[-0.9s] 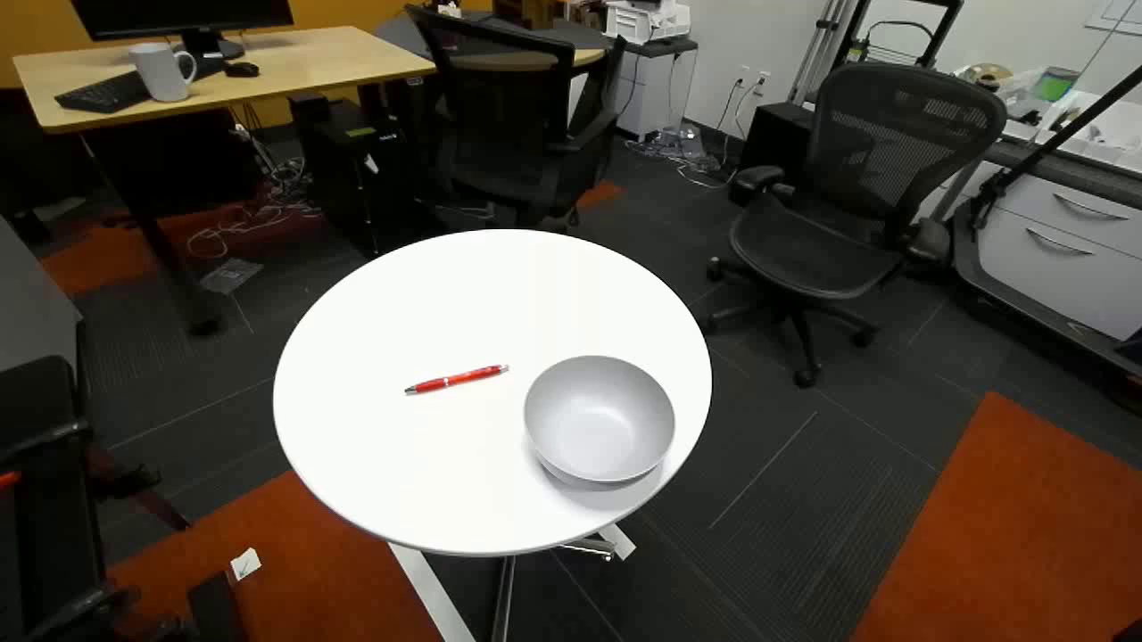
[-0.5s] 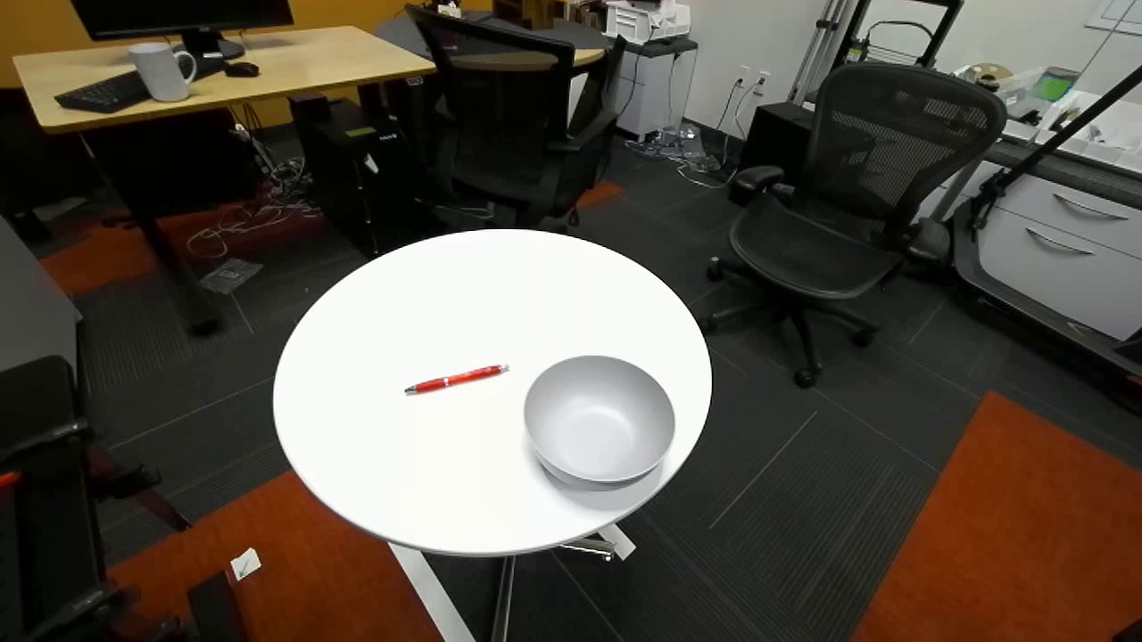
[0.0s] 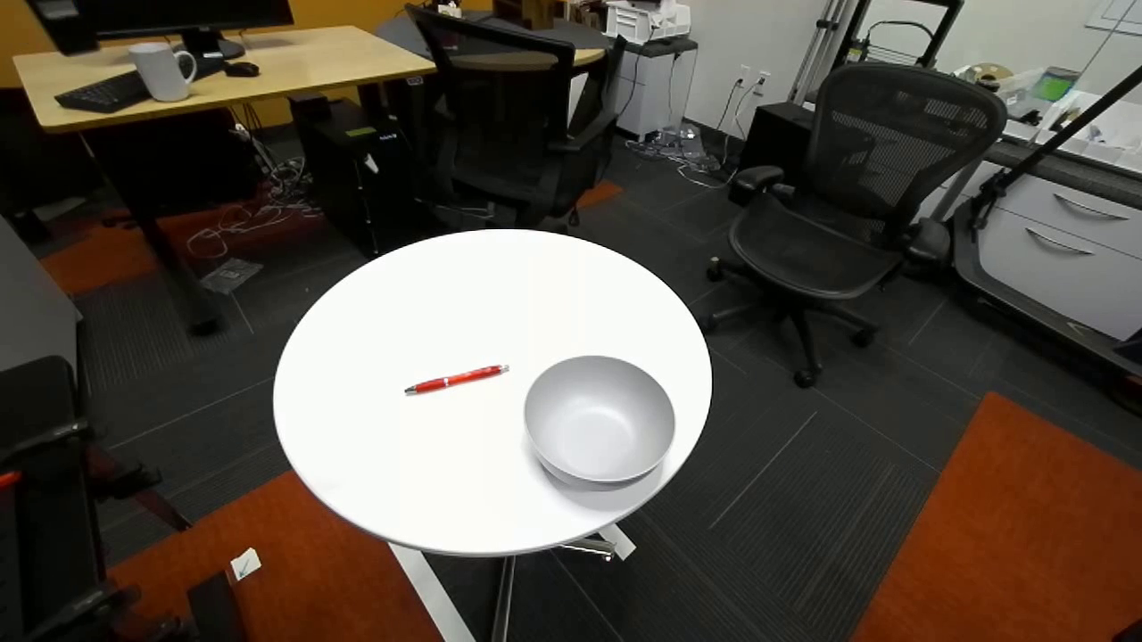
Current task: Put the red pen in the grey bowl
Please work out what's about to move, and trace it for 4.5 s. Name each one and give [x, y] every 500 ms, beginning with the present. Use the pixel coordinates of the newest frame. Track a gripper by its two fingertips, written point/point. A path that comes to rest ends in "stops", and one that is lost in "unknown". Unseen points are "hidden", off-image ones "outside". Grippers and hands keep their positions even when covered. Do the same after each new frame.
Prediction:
red pen: [457, 378] [457, 378] [457, 378] [457, 378] [457, 378] [457, 378] [458, 375] [483, 345] [551, 320] [596, 341]
gripper: [97, 49]/outside [308, 177]/[271, 128] [401, 281]/[375, 232] [455, 334]/[434, 287] [470, 374]/[453, 326] [474, 396]/[461, 356] [478, 382]/[474, 370] [499, 347]/[496, 339] [577, 314]/[575, 305] [625, 340]/[623, 331]

